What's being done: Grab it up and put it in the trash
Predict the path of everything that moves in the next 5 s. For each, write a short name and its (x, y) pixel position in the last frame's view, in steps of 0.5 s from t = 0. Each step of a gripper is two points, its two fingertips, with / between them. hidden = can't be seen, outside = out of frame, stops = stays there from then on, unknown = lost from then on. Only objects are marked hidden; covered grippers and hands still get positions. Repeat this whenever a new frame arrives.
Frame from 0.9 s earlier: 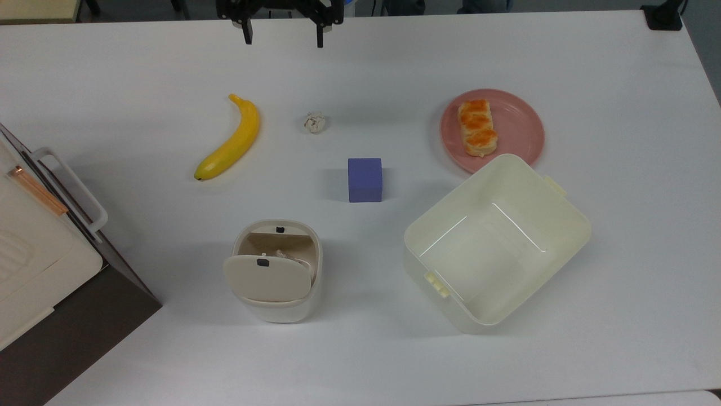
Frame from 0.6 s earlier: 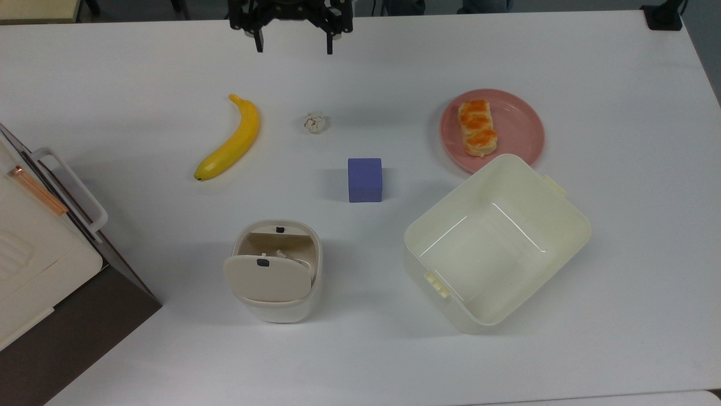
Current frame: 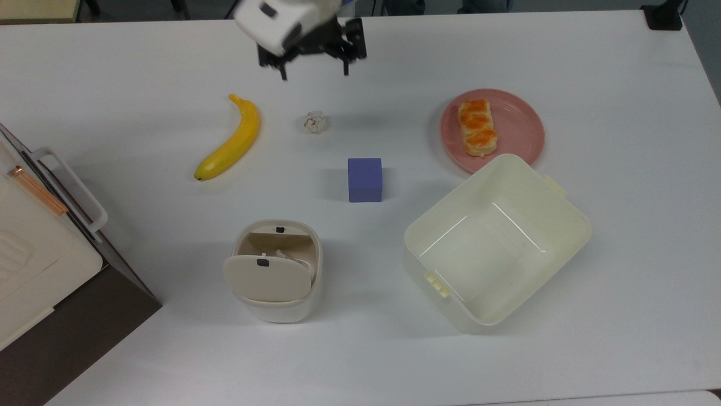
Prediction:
crumpled white paper ball: (314, 122) (314, 122) (314, 122) (319, 121) (307, 131) (280, 180) (263, 211) stops
gripper: (286, 75)/(343, 70) (308, 113)/(354, 106) (303, 118)/(345, 109) (313, 124)/(331, 120) (310, 109)/(319, 108) (273, 177)/(283, 176) (257, 214)/(268, 214) stops

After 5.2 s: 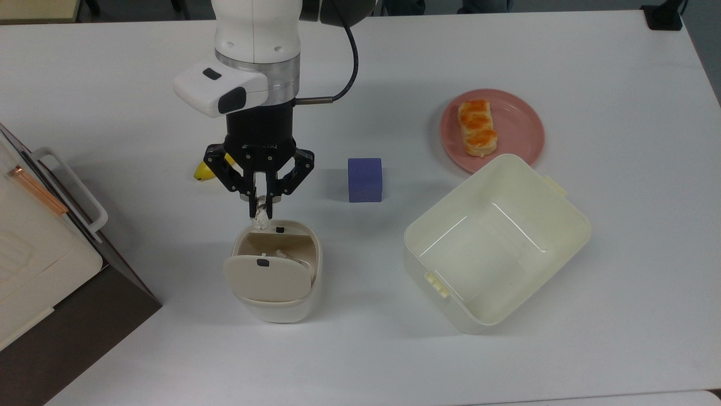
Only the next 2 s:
crumpled white paper ball: (260, 215) (274, 247) (288, 259) stops
gripper: (256, 214)/(268, 215) (250, 215)/(273, 217) (258, 216)/(264, 216) (247, 195)/(282, 197) (249, 79)/(312, 86)

